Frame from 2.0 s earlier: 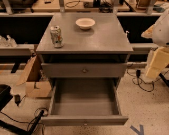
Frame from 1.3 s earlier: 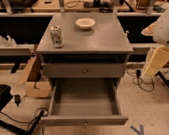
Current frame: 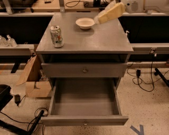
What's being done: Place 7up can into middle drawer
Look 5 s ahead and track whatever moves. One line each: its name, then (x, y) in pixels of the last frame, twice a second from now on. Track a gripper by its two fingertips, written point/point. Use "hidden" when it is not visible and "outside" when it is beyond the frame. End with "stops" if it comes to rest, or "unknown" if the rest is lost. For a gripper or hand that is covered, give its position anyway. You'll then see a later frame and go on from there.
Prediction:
silver-green 7up can: (57, 37) (57, 37) (57, 37) (57, 37) (57, 37) (57, 37) (57, 37) (55, 37) (51, 39) (50, 39) (49, 40)
robot gripper with yellow fingers: (95, 21)/(104, 11) (87, 23)/(100, 6) (80, 26)/(96, 1) (69, 33)/(86, 14) (63, 39)/(81, 23) (57, 39)/(74, 23) (51, 39)/(67, 22) (48, 39)/(62, 25) (45, 39)/(54, 31) (44, 39)/(52, 31) (43, 40)/(51, 31)

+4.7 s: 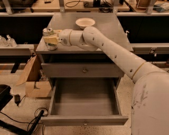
silver-green 7up can: (50, 39) (49, 40) (48, 41) (53, 55) (60, 64) (62, 66) (60, 76) (58, 89) (59, 94) (66, 97) (70, 98)
robot gripper with yellow fingers: (44, 39)/(52, 31) (42, 41)/(50, 32) (40, 43)/(49, 32) (47, 57)/(53, 46) (55, 66)/(61, 55) (57, 68)/(63, 57) (56, 80)/(61, 68) (54, 93)/(58, 81) (55, 98)/(59, 87) (63, 100)/(67, 90) (67, 101)/(71, 91)

